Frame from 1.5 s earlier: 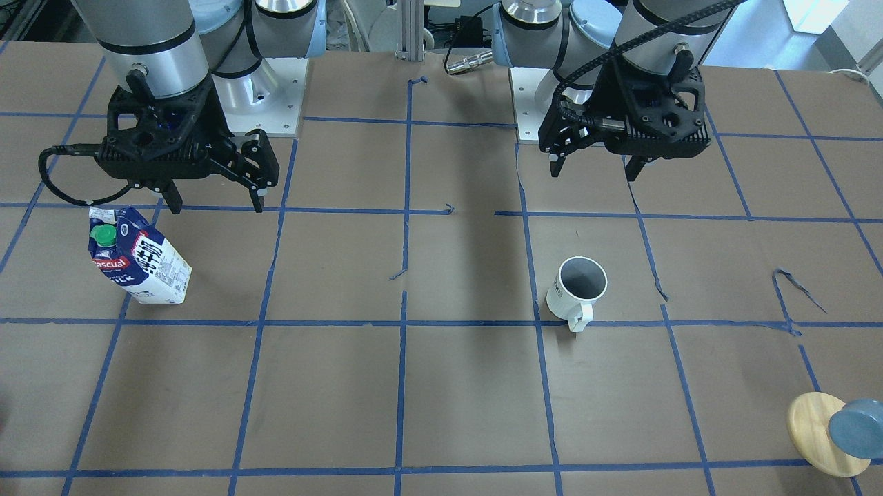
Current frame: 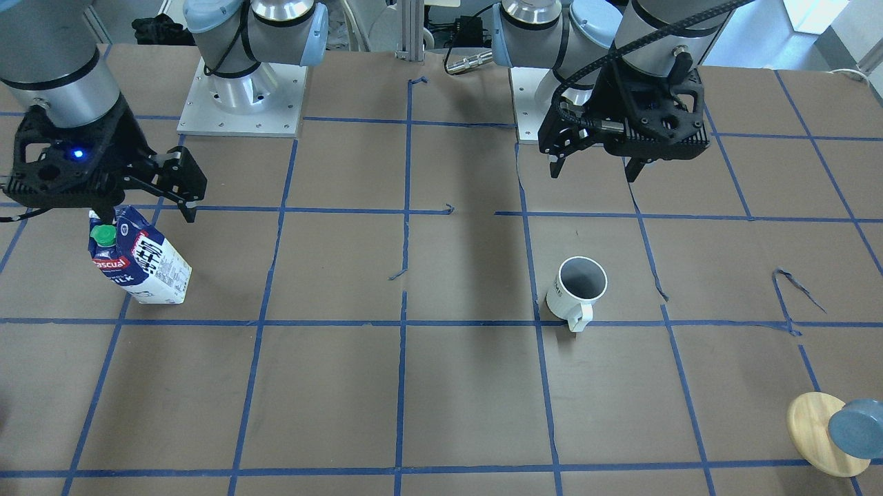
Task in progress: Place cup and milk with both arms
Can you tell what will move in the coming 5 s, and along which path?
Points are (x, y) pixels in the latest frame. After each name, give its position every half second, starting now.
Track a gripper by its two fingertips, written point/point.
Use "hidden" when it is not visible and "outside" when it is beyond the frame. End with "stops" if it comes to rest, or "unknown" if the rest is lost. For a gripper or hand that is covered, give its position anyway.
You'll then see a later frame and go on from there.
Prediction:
blue and white milk carton with green cap: (139, 256) (139, 256) (139, 256) (139, 256) (137, 256) (135, 256) (155, 254) (174, 252) (192, 250) (201, 251) (204, 256)
white mug: (577, 291) (577, 291) (577, 291) (577, 291) (577, 291) (577, 291) (576, 291) (576, 292) (574, 310) (542, 340) (481, 372)
robot's left gripper: (625, 177)/(557, 174) (622, 179)/(554, 176) (621, 179)/(554, 176) (610, 183)/(546, 180) (588, 223)/(532, 222) (574, 269)/(526, 268) (566, 278)/(537, 277) (553, 280)/(551, 280) (557, 291)/(554, 291) (535, 331)/(532, 332) (449, 396)/(446, 397)
robot's right gripper: (189, 215)/(114, 216) (136, 229)/(62, 234) (122, 236)/(52, 244) (127, 234)/(64, 239) (137, 235)/(82, 236) (126, 234)/(101, 235) (118, 222)/(96, 223) (154, 211)/(128, 215) (186, 206)/(160, 212) (192, 205)/(167, 211) (196, 203)/(171, 207)

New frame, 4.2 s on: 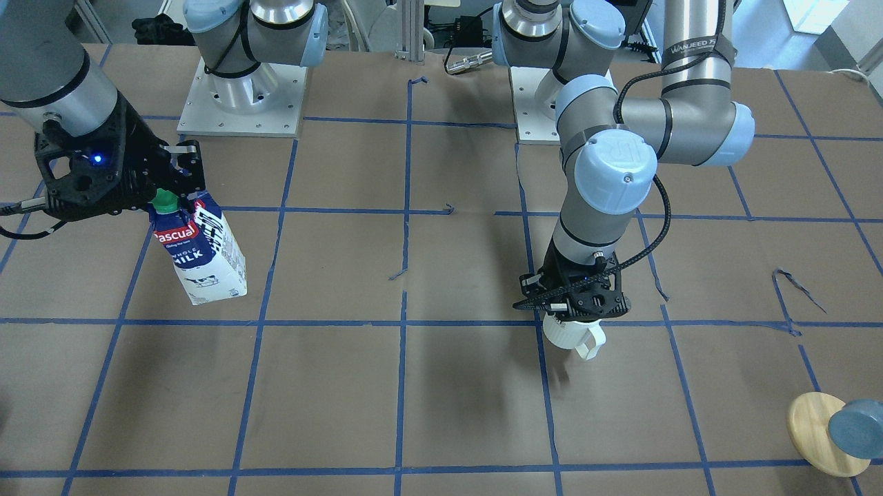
blue and white milk carton with green cap: (200, 249) (203, 254) (206, 258) (208, 262) (215, 305) (273, 360) (321, 403) (334, 409) stops
white mug: (573, 324) (512, 356) (451, 388) (390, 420) stops
robot's left gripper: (553, 309)/(550, 309) (496, 362)/(493, 363) (405, 416)/(402, 417) (380, 417)/(368, 423) (431, 400)/(371, 415) (555, 325)/(486, 324) (585, 220)/(519, 214) (607, 208)/(543, 203) (617, 207)/(552, 203) stops
robot's right gripper: (191, 205)/(166, 212) (193, 204)/(168, 209) (202, 203)/(178, 207) (203, 225)/(179, 227) (197, 271)/(173, 273) (242, 336)/(217, 337) (326, 371)/(303, 371) (336, 375)/(314, 377) (339, 382)/(310, 385) (338, 352)/(266, 358) (297, 223)/(216, 229)

